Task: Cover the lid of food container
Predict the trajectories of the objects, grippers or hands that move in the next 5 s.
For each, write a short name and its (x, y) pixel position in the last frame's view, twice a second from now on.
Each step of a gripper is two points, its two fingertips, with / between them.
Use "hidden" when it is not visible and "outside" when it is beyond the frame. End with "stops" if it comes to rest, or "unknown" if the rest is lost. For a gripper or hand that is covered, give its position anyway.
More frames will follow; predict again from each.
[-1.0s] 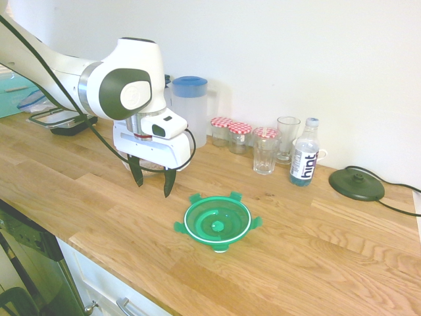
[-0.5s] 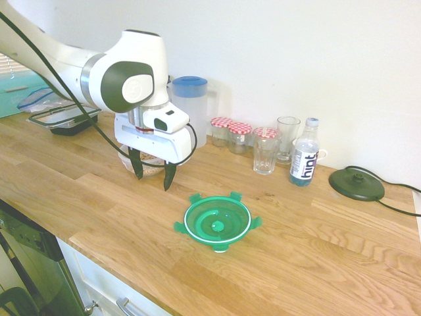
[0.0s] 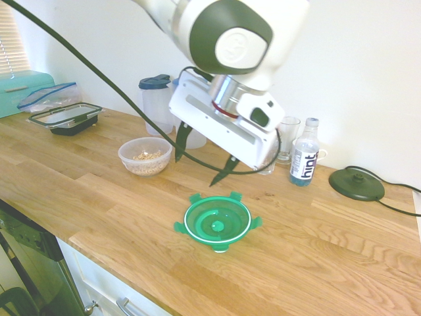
green plastic lid: (218, 221) (218, 221) (218, 221) (217, 221) (214, 219) (211, 217) (211, 202) (210, 166) (213, 145) (195, 125) (168, 117)
gripper: (207, 180)/(178, 158) (252, 221)/(223, 192) (245, 240)/(223, 211) (233, 233)/(214, 205) (231, 233)/(216, 210) (227, 233)/(220, 220) (225, 220)/(224, 219) (230, 172)/(229, 171) (236, 137)/(235, 137) (206, 104)/(205, 105) (169, 93)/(169, 94)

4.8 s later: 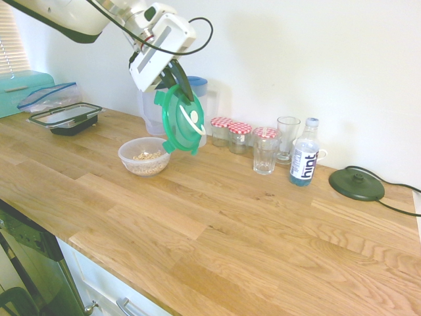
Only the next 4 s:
green plastic lid: (182, 119) (148, 115) (144, 120) (143, 127) (142, 133) (141, 138) (139, 140) (140, 145) (140, 146)
gripper: (187, 97)/(186, 98) (145, 93)/(145, 94) (134, 104)/(134, 105) (137, 111)/(137, 111) (137, 115)/(137, 116) (135, 120)/(135, 121) (131, 122)/(131, 126) (111, 119)/(109, 130) (99, 81)/(84, 101)

